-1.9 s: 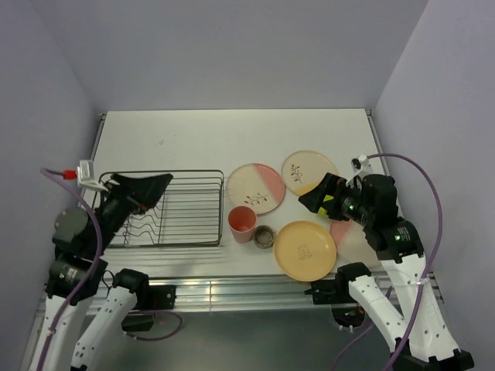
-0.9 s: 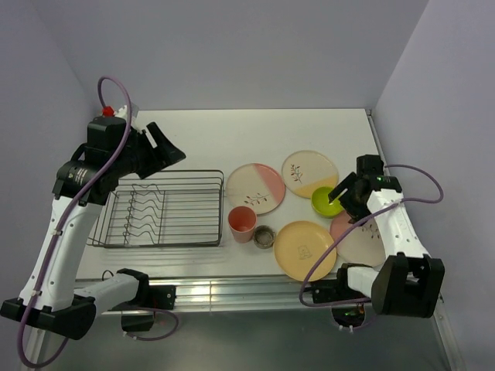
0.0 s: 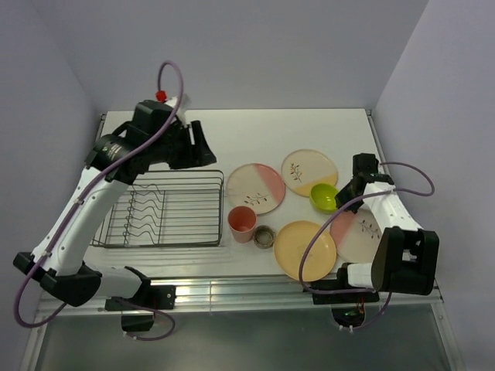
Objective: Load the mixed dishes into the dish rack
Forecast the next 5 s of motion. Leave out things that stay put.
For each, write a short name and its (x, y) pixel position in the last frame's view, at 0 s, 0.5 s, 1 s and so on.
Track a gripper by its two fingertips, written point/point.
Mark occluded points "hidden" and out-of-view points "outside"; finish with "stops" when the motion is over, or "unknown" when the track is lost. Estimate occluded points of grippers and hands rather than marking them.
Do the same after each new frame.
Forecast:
lime green bowl: (325, 198) (297, 181) (269, 200) (255, 219) (249, 228) (243, 237) (232, 231) (192, 192) (193, 181) (198, 174) (200, 169)
robot's left gripper: (198, 161)/(215, 159) (249, 182)/(269, 199) (252, 190)/(266, 215) (254, 211)/(261, 236) (244, 229)/(248, 249) (240, 242)/(242, 257) (239, 251)/(239, 253) (207, 206)/(208, 208) (208, 191)/(210, 192) (217, 186)/(218, 187) (217, 182)/(218, 183)
robot's right gripper: (339, 207)/(339, 207) (309, 185)/(309, 185) (282, 200)/(282, 200) (263, 212)/(263, 212) (258, 220)/(258, 220) (253, 226)/(253, 226) (243, 217)/(243, 217) (215, 186)/(231, 195) (195, 164)/(214, 177) stops

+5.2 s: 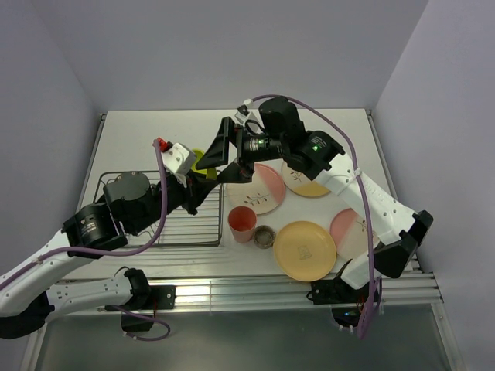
lime green bowl: (200, 167) (200, 167) (201, 172) (202, 183) (202, 193) (200, 195) (198, 195) (195, 199) (195, 201) (195, 206) (195, 208)
robot's left gripper: (216, 179)/(217, 180) (218, 179)/(220, 180) (204, 173)/(228, 189) (133, 166)/(166, 159) (114, 184)/(147, 170) (97, 196)/(128, 181) (105, 200)/(135, 186) (105, 201)/(136, 188) (105, 202)/(136, 189) (106, 203)/(136, 190) (113, 201)/(144, 188)
robot's right gripper: (196, 167)/(214, 180) (200, 168)/(214, 178) (199, 167)/(213, 176) (207, 175)/(225, 176) (195, 197)/(213, 187) (190, 200)/(206, 187) (193, 201)/(206, 188) (191, 206)/(202, 192) (190, 209)/(201, 194) (186, 223)/(200, 203) (177, 220)/(195, 198)

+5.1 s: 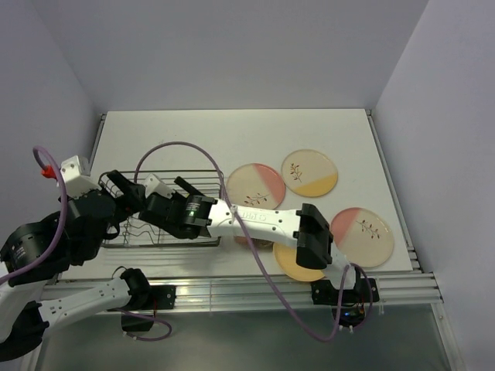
cream and yellow plate: (309, 173) (309, 173) (309, 173) (309, 173) (309, 173) (308, 174) (305, 175) (302, 176) (301, 180) stops
robot's left gripper: (113, 199)/(144, 186) (138, 186)/(168, 176) (165, 178)/(196, 177) (186, 176)/(215, 180) (198, 172)/(226, 179) (213, 168)/(240, 179) (241, 174)/(264, 195) (267, 171)/(284, 197) (288, 180)/(300, 206) (296, 181)/(307, 207) (293, 191)/(303, 215)
robot's right gripper: (177, 218)/(195, 196) (218, 175)/(244, 163) (288, 160)/(312, 166) (315, 187)/(332, 199) (315, 194)/(326, 203) (318, 194)/(320, 196) (318, 193)/(318, 193) (323, 194)/(323, 194) (322, 197)/(322, 197) stops

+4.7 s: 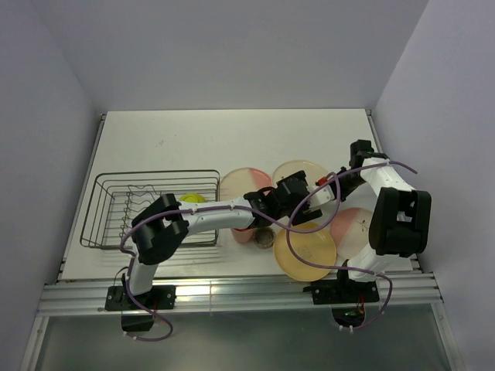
cream and yellow plate: (301, 182) (301, 182) (301, 182) (300, 180) (295, 177) (281, 175) (269, 158) (265, 146) (230, 132) (179, 135) (148, 166)
robot's left gripper: (295, 185)/(306, 210) (292, 189)/(302, 213) (289, 181)/(299, 201) (293, 189)/(296, 195) (294, 186)/(297, 191) (294, 163)/(297, 166) (290, 135)/(294, 138) (276, 126)/(280, 128) (245, 102)/(249, 103) (173, 109)/(178, 108) (116, 150)/(120, 147)
robot's right gripper: (319, 199)/(319, 199) (318, 199)/(318, 199) (317, 199)/(317, 199) (316, 193)/(316, 193) (320, 175)/(331, 189) (328, 157)/(341, 173) (330, 156)/(342, 172) (322, 166)/(333, 181) (313, 165)/(324, 179) (302, 167)/(314, 181) (294, 174)/(307, 186)

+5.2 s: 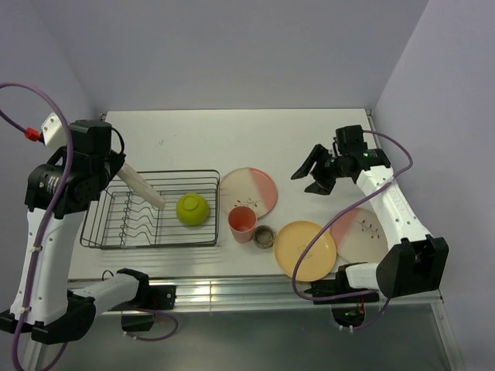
cream and yellow plate: (137, 182) (149, 192) (142, 175) (135, 171) (135, 174) (137, 178) stops
robot's left gripper: (112, 160)/(115, 157) (119, 179)/(120, 175) (110, 166)/(110, 161) (104, 167)/(104, 163) (107, 173)/(107, 169) (109, 175)/(109, 171) (112, 178)/(111, 174) (117, 185)/(116, 169) (116, 187)/(113, 160) (113, 180)/(109, 151) (117, 169)/(125, 138)
robot's right gripper: (292, 178)/(305, 189) (290, 181)/(303, 193) (287, 182)/(300, 193) (286, 179)/(299, 190) (286, 179)/(299, 190) (286, 180)/(299, 191) (287, 180)/(300, 190) (288, 180)/(300, 191) (287, 180)/(300, 190) (284, 181)/(297, 191) (271, 192)/(285, 198)

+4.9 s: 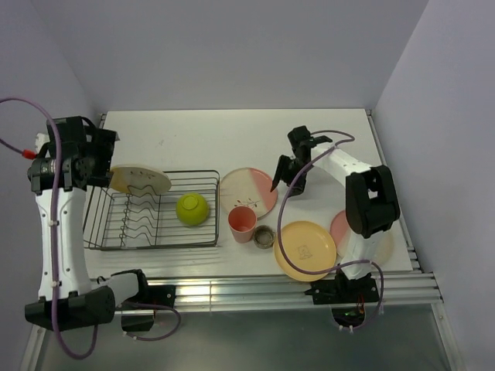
cream and pink plate: (248, 193) (248, 193) (247, 193) (253, 188) (266, 182) (269, 184) (270, 184) (271, 183) (273, 179) (271, 172) (268, 167)
robot's left gripper: (112, 172)/(117, 140) (190, 142)/(213, 126) (225, 150)/(255, 153) (240, 155)/(265, 171) (268, 173)/(283, 197) (275, 186)/(287, 210) (279, 188)/(289, 212) (269, 184)/(280, 206) (272, 189)/(274, 193) (272, 180)/(273, 182) (269, 165)/(271, 167)
robot's right gripper: (272, 190)/(286, 197) (275, 199)/(284, 202) (273, 199)/(273, 199) (280, 196)/(280, 196) (290, 192)/(290, 192) (295, 194)/(295, 194) (296, 191)/(296, 191) (296, 193)/(296, 193) (295, 186)/(295, 186) (299, 161)/(306, 173) (314, 147)/(321, 160)

